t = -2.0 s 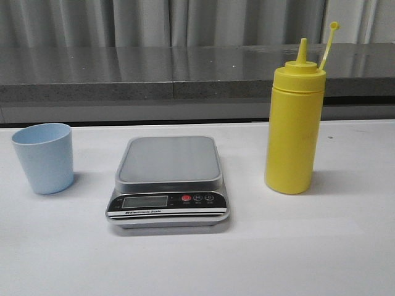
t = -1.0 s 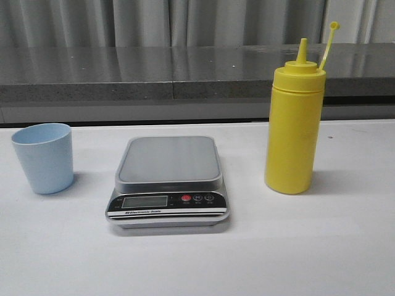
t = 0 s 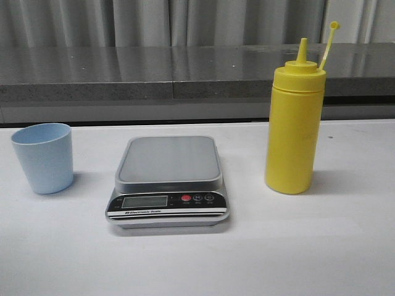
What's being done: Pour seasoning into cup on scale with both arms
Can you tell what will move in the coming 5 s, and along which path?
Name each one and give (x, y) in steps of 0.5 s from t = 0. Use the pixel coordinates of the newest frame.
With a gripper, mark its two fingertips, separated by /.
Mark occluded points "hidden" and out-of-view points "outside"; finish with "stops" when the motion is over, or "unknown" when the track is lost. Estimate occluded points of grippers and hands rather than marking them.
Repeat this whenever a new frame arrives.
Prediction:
light blue cup: (44, 158) (44, 158) (44, 158) (44, 158) (47, 157) (52, 138) (104, 78) (152, 93) (163, 126) (164, 130) (164, 130)
robot's left gripper: outside outside outside/(23, 114) outside/(35, 146) (14, 142)/(25, 142) (21, 128)/(23, 128) (79, 52)/(81, 52) (136, 79)/(137, 79) (144, 107)/(145, 108) (141, 95)/(154, 95) (134, 69)/(140, 69)

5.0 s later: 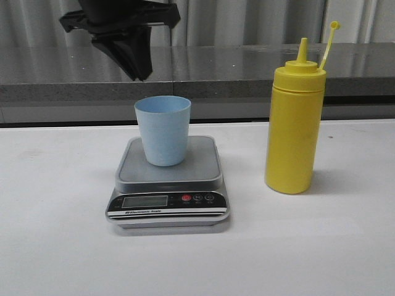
robot's left gripper: (134, 69)/(140, 69) (55, 34)/(55, 34) outside outside outside stops
robot's right gripper: outside outside outside outside outside outside outside outside outside (371, 84)/outside (307, 109)/(352, 105)

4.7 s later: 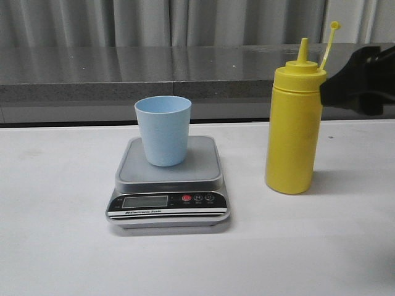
yellow squeeze bottle: (294, 126) (294, 126) (294, 126) (287, 114) (278, 99) (272, 85) (273, 79) (265, 76) (254, 58) (252, 60) (262, 63)
robot's right gripper: (339, 94)/(388, 89) (294, 115)/(337, 114) (267, 121)/(306, 119) (263, 120)/(294, 118) (263, 106)/(295, 101) (238, 94)/(262, 75) (257, 96)/(266, 66) (251, 96)/(250, 64) (241, 78)/(230, 45) (242, 83)/(226, 52) (240, 84)/(246, 51)

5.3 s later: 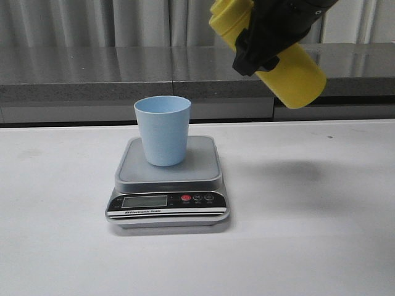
yellow squeeze bottle: (267, 49) (282, 74) (289, 95) (284, 115) (283, 119) stops
robot's right gripper: (242, 65)/(261, 39) (251, 81)/(281, 73) (259, 91)/(290, 87) (256, 113)/(286, 108) (255, 114)/(285, 110) (256, 117)/(292, 112) (281, 112)/(321, 107) (337, 86)/(352, 84) outside outside outside

